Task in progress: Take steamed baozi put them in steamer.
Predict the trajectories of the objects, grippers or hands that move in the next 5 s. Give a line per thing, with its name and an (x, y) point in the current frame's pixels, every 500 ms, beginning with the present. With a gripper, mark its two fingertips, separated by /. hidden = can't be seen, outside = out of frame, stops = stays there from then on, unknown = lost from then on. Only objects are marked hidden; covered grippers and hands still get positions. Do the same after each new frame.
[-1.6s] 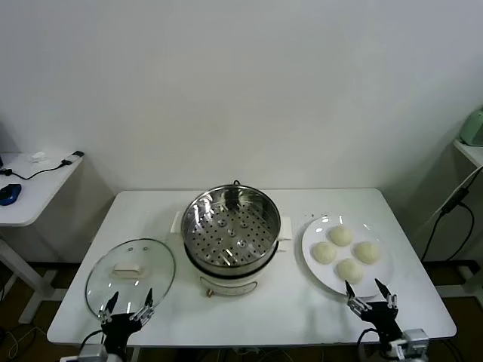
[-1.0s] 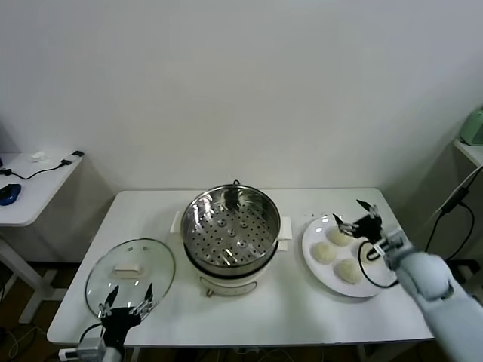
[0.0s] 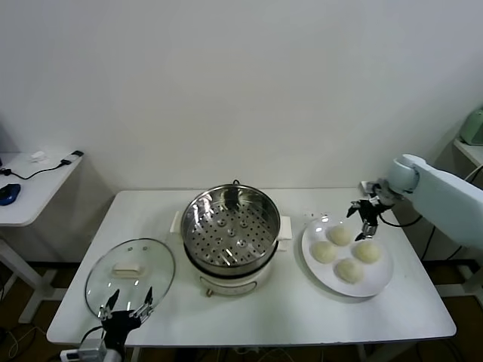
white baozi: (341, 235) (340, 232) (338, 230) (312, 215) (249, 183) (236, 210) (232, 213) stops
robot's right gripper: (349, 219)/(357, 243) (343, 223)/(348, 245) (341, 228)/(343, 243) (324, 193)/(328, 207) (242, 180)/(257, 193) (229, 207)/(246, 212) (221, 209)/(245, 214) (229, 189)/(255, 200) (314, 186)/(331, 210) (332, 227)/(338, 252) (328, 240)/(331, 265)

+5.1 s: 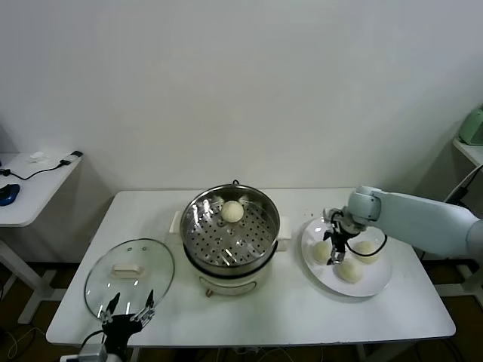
white baozi: (324, 252) (320, 221) (308, 199) (269, 211) (230, 223) (207, 231) stops
white baozi: (349, 270) (349, 270) (349, 270) (349, 270) (349, 270) (349, 270) (349, 270) (349, 270) (349, 270) (349, 270) (348, 256)
robot's right gripper: (326, 241)/(329, 265) (324, 240)/(326, 257) (301, 174)/(302, 193) (229, 198)/(230, 218) (211, 222)/(211, 242) (208, 215)/(209, 241) (266, 187)/(272, 214) (348, 228)/(356, 255) (357, 255)/(361, 282) (350, 256)/(354, 281) (351, 254)/(355, 274)

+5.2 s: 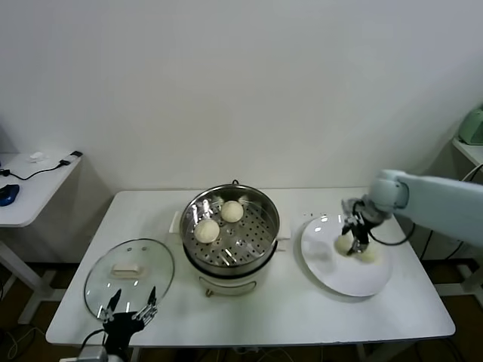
white baozi: (346, 244) (269, 190) (231, 241) (229, 254) stops
white baozi: (367, 252) (367, 252) (367, 252) (367, 252) (367, 252) (367, 252) (367, 252) (366, 251) (364, 243) (321, 197) (261, 200)
robot's right gripper: (344, 234)/(349, 254) (262, 183)/(279, 201) (221, 237)/(245, 243) (213, 255)/(243, 258) (234, 213)/(266, 223) (343, 193)/(363, 217) (367, 228)/(378, 254) (368, 238)/(375, 262) (367, 238)/(372, 256) (320, 180)/(323, 200) (261, 194)/(263, 215)

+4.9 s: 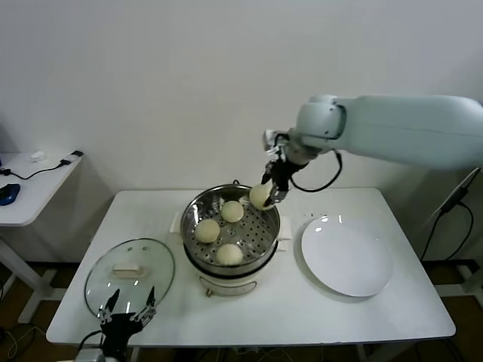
white baozi: (262, 196) (258, 217) (254, 233) stops
robot's left gripper: (119, 289)/(153, 287) (120, 289)/(154, 286) (119, 288)/(153, 285) (120, 282)/(154, 279) (111, 265)/(146, 262) (111, 258)/(146, 259) (88, 251)/(126, 254) (97, 261)/(120, 274) (114, 265)/(125, 279) (120, 252)/(129, 267) (121, 258)/(125, 266)
robot's right gripper: (266, 186)/(268, 208) (261, 218)/(264, 239) (257, 219)/(260, 245) (248, 171)/(245, 199) (307, 128)/(287, 147) (354, 180)/(327, 188) (361, 245)/(334, 248) (361, 259)/(333, 260) (364, 262)/(337, 263) (365, 263)/(337, 263) (360, 261)/(332, 262)

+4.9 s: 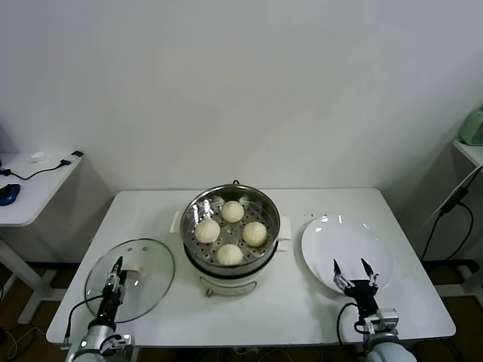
glass lid with white handle: (130, 280) (120, 269) (116, 254) (139, 220) (205, 220) (214, 222) (223, 223) (230, 225) stops
robot's left gripper: (122, 257)/(127, 267) (121, 260)/(122, 262) (99, 233)/(100, 235) (121, 197)/(123, 199) (189, 195)/(190, 197) (225, 197)/(225, 199) (226, 202)/(227, 204) (225, 202)/(226, 205) (226, 199)/(230, 214) (195, 190)/(221, 209) (128, 221)/(161, 228)
robot's right gripper: (361, 261)/(333, 262) (358, 259)/(330, 260) (360, 253)/(332, 255) (358, 252)/(330, 255) (362, 258)/(334, 260) (372, 261)/(343, 262) (374, 260)/(345, 259) (374, 260)/(345, 260) (367, 258)/(338, 258) (364, 255)/(335, 255) (364, 253)/(335, 253)

